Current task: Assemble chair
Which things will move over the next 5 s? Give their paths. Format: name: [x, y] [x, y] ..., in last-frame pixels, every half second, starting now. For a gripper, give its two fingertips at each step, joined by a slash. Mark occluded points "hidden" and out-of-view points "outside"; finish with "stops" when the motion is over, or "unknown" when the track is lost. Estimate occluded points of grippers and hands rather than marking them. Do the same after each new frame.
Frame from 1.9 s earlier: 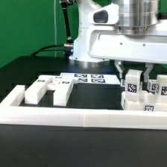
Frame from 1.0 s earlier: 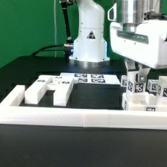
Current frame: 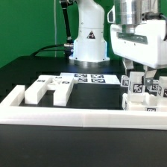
white chair leg: [137, 87] [137, 87] [136, 86] [135, 85] [135, 85] [135, 85] [134, 85] [134, 85] [133, 85] [134, 86] [136, 86]
gripper: [132, 77]/[147, 84] [127, 79]/[152, 83] [125, 80]/[155, 82] [122, 82]/[151, 80] [120, 81]/[149, 80] [121, 82]/[144, 81] [126, 82]/[140, 82] [128, 82]/[141, 83] [128, 81]/[139, 84] [130, 81]/[137, 84] [132, 81]/[135, 85]

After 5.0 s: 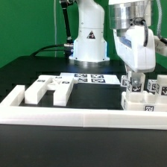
gripper: [132, 81]/[135, 85] [132, 78]/[146, 85] [128, 80]/[153, 84] [124, 80]/[154, 81] [121, 80]/[151, 80] [121, 80]/[150, 79] [128, 80]/[141, 80] [128, 80]/[141, 81] [128, 80]/[138, 82] [130, 80]/[136, 83] [129, 79]/[138, 84]

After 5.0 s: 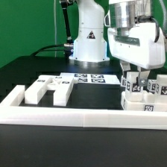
gripper: [129, 79]/[138, 84] [126, 80]/[149, 84] [124, 81]/[152, 83] [120, 81]/[149, 81] [118, 82]/[145, 81] [126, 82]/[139, 82] [126, 82]/[139, 83] [126, 82]/[137, 84] [129, 82]/[135, 84] [133, 82]/[136, 85] [131, 78]/[142, 84]

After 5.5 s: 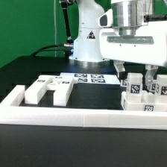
gripper: [124, 80]/[146, 84] [120, 80]/[149, 82] [120, 82]/[149, 82] [128, 82]/[141, 82] [129, 82]/[140, 83] [131, 81]/[138, 84] [132, 81]/[138, 84] [128, 79]/[148, 84] [124, 81]/[151, 83] [122, 82]/[151, 82] [123, 82]/[147, 82]

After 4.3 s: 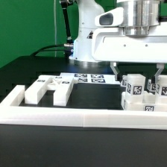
white chair leg: [135, 89] [135, 89] [135, 89] [134, 89] [133, 88] [133, 88] [133, 88] [133, 88] [133, 88] [132, 88] [130, 89]
white chair leg: [164, 90] [164, 90] [164, 90] [164, 90] [163, 89] [162, 89] [162, 90] [162, 90] [162, 90] [162, 91] [160, 91]
white chair seat: [146, 102] [146, 102] [146, 102] [146, 102] [145, 102] [145, 101] [145, 102] [145, 102] [145, 102] [144, 102] [142, 102]
gripper: [122, 81]/[152, 83] [121, 82]/[150, 82] [129, 82]/[141, 82] [129, 82]/[142, 82] [130, 81]/[141, 83] [130, 81]/[138, 83] [126, 80]/[148, 84] [120, 80]/[148, 82] [118, 82]/[147, 81] [124, 82]/[140, 81] [126, 82]/[138, 82]

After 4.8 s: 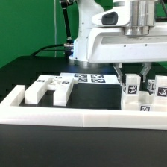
white chair leg: [132, 88] [127, 89] [122, 89] [121, 89] [122, 89] [122, 89] [122, 89] [122, 89] [121, 88] [118, 84] [113, 73]
white chair leg: [161, 91] [157, 92] [153, 93] [152, 93] [152, 93] [152, 93] [152, 93] [152, 93] [152, 93] [149, 88] [145, 77]
white chair seat: [144, 102] [140, 103] [137, 103] [136, 104] [136, 104] [136, 104] [136, 104] [136, 104] [136, 103] [133, 99] [128, 89]
gripper: [126, 82]/[138, 82] [125, 82]/[138, 82] [118, 81]/[130, 82] [111, 79]/[137, 83] [113, 71]/[139, 74] [112, 74]/[138, 77] [116, 86]/[142, 90] [116, 95]/[141, 100] [122, 98]/[134, 101] [118, 92]/[131, 94] [112, 75]/[126, 77]

